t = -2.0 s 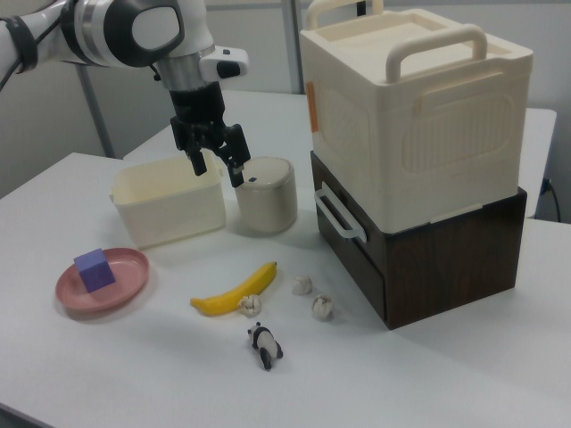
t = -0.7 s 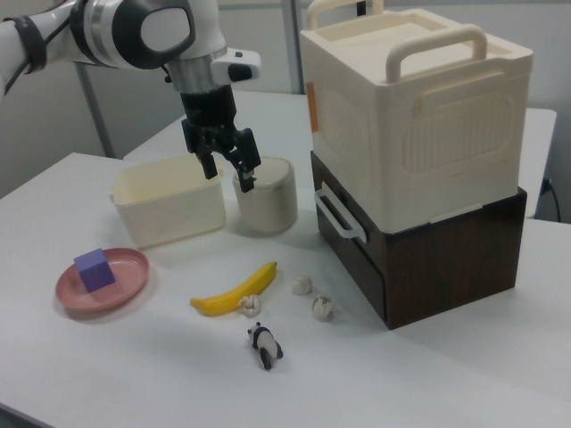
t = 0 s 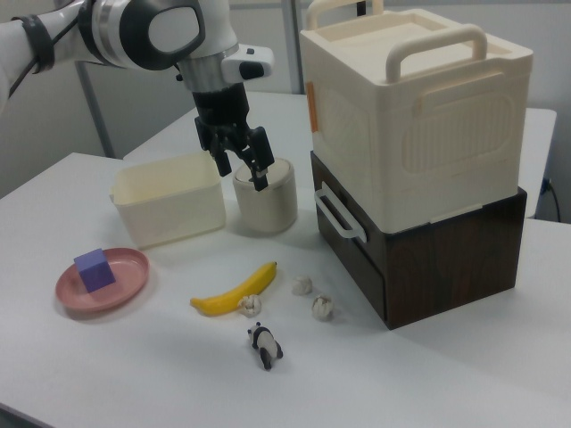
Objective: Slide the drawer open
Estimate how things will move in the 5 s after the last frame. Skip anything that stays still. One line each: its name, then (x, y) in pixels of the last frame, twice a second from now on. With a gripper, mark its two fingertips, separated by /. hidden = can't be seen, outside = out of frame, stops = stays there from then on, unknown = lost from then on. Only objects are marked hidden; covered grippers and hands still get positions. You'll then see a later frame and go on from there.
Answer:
gripper: (262, 189)/(229, 176) (263, 184)/(230, 172) (251, 183)/(218, 171) (248, 182)/(214, 171) (250, 185)/(216, 173) (247, 191)/(214, 177) (241, 197)/(204, 186) stops

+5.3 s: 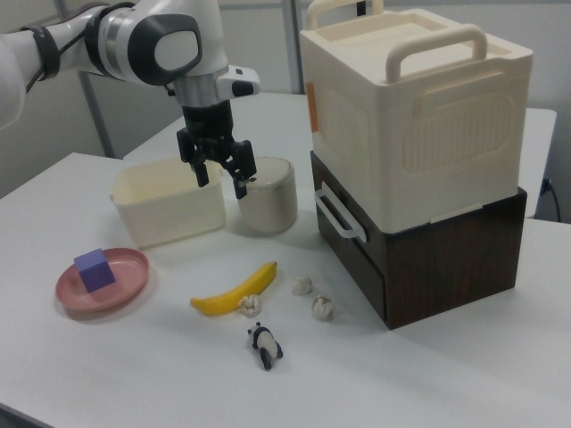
wooden drawer with white handle: (394, 203) (394, 203) (394, 203) (394, 203) (394, 203) (392, 204) (391, 205) (387, 206) (366, 213) (354, 217) (343, 220)
gripper: (242, 197)/(207, 187) (240, 198)/(224, 193) (259, 199)/(236, 200) (290, 193)/(246, 208) (330, 218)/(289, 237) (344, 214)/(303, 234) (340, 217)/(300, 238) (325, 217)/(286, 237) (296, 221)/(256, 240) (257, 222)/(217, 240) (218, 200)/(173, 209)

